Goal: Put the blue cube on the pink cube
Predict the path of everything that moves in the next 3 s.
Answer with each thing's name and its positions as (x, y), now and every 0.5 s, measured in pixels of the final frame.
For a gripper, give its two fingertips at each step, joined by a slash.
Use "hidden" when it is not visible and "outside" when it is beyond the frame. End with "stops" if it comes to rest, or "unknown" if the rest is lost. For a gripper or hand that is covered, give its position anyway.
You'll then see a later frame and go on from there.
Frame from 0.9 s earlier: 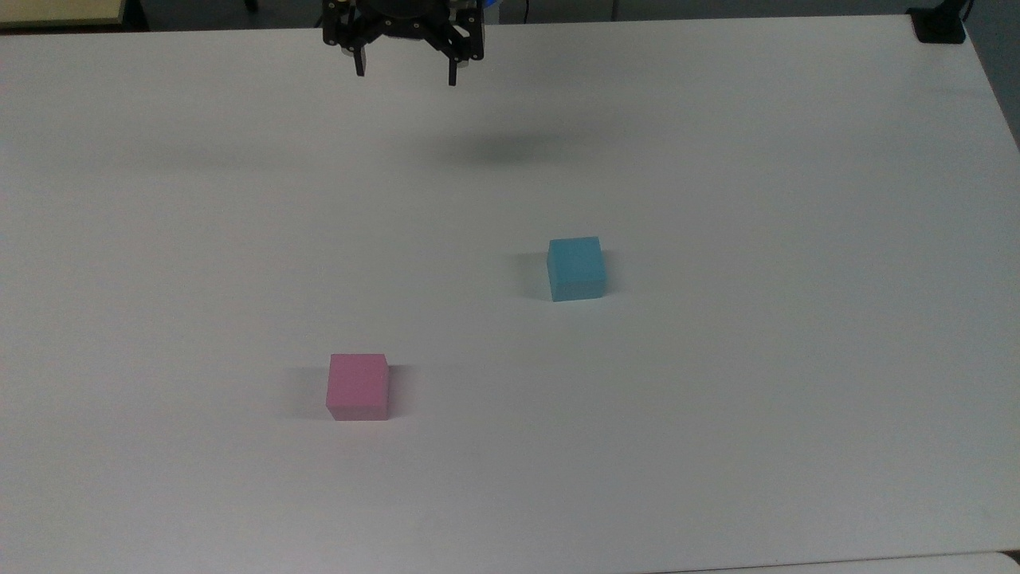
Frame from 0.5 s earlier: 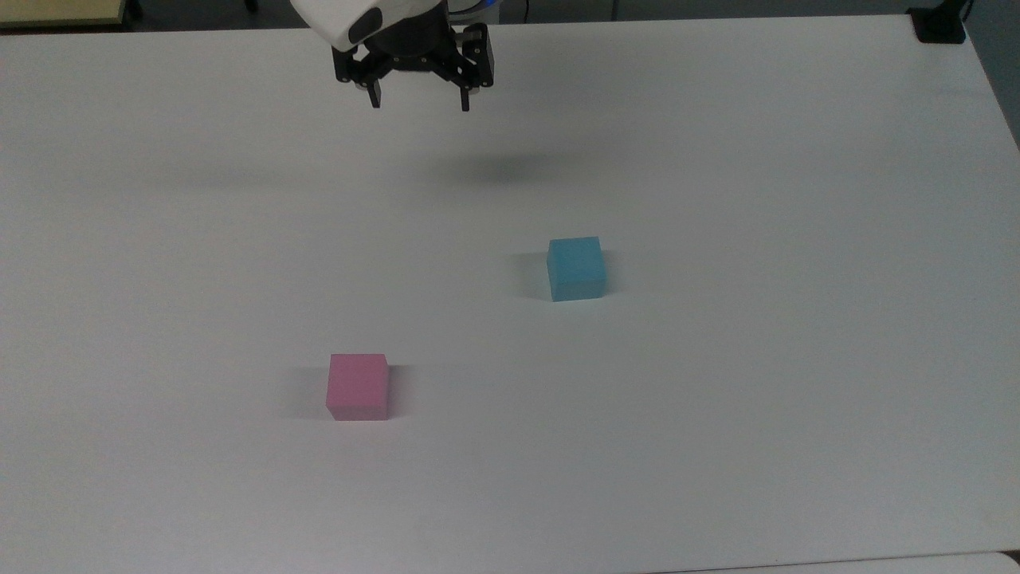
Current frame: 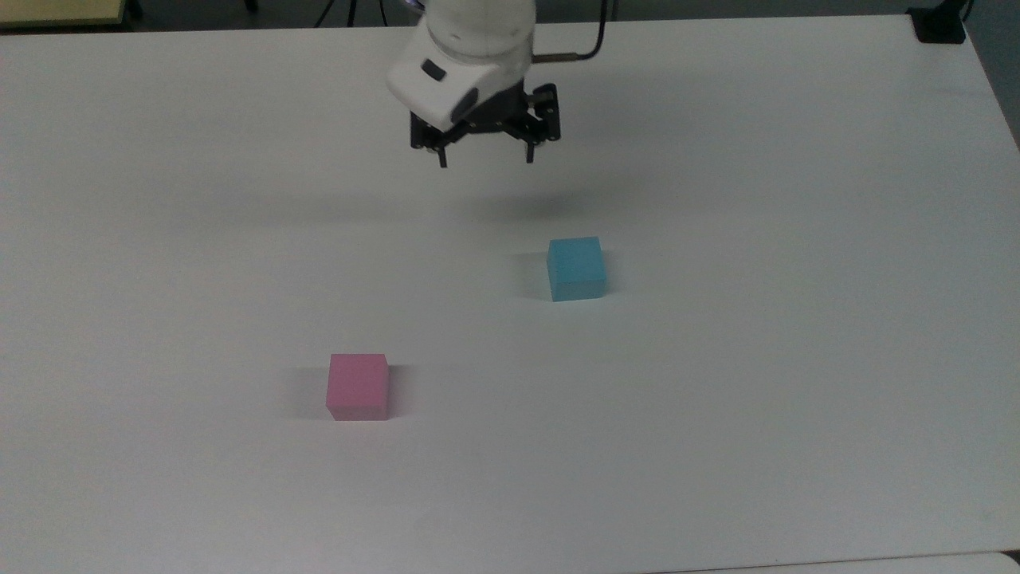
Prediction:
blue cube: (575, 268) (576, 269) (578, 273) (504, 284) (371, 304) (356, 344) (351, 366)
gripper: (444, 168)/(523, 164) (537, 257)/(605, 246) (555, 287)/(614, 280) (489, 289)/(539, 289) (330, 302)/(385, 307) (330, 354)/(384, 358) (331, 371)/(386, 375)

